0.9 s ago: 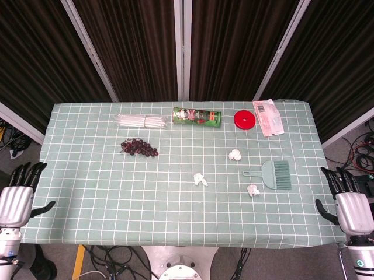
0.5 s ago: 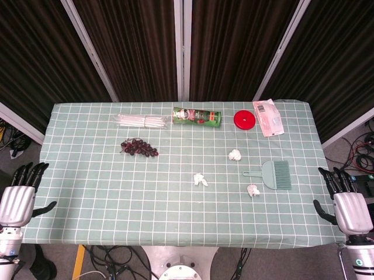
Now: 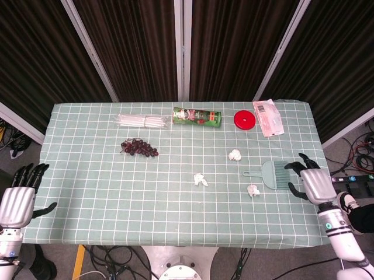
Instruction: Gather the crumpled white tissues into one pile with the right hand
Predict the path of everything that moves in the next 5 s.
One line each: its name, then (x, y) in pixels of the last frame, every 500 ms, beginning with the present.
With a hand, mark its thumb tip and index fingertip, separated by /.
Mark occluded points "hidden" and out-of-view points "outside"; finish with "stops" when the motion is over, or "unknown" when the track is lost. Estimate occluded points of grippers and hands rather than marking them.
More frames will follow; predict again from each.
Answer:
teal hand brush: (271, 175) (271, 175) (271, 175) (271, 175) (276, 172) (273, 174) (262, 187) (232, 189) (211, 180) (230, 157) (234, 152)
crumpled white tissue: (253, 190) (253, 190) (253, 190) (253, 190) (253, 190) (253, 190) hidden hidden hidden (205, 182) (205, 182)
right robot hand: (289, 184)/(285, 167) (263, 178)/(258, 162) (253, 180)/(248, 167) (253, 178)/(250, 169) (257, 177)/(254, 168) (256, 176)/(254, 168) (250, 187)/(249, 178) (220, 188)/(219, 180) (199, 182)/(197, 173) (217, 158)/(214, 150) (222, 153)/(219, 145)

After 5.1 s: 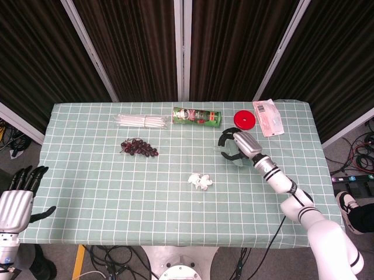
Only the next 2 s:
teal hand brush: (234, 152) (213, 166) (198, 174) (218, 165) (249, 166)
crumpled white tissue: (195, 180) (193, 181) (188, 184) stops
crumpled white tissue: (205, 182) (203, 184) (199, 188) stops
right robot hand: (222, 153)/(219, 145) (201, 167)/(198, 159) (187, 177)/(183, 169) (207, 169)/(203, 161) (237, 172)/(233, 162)

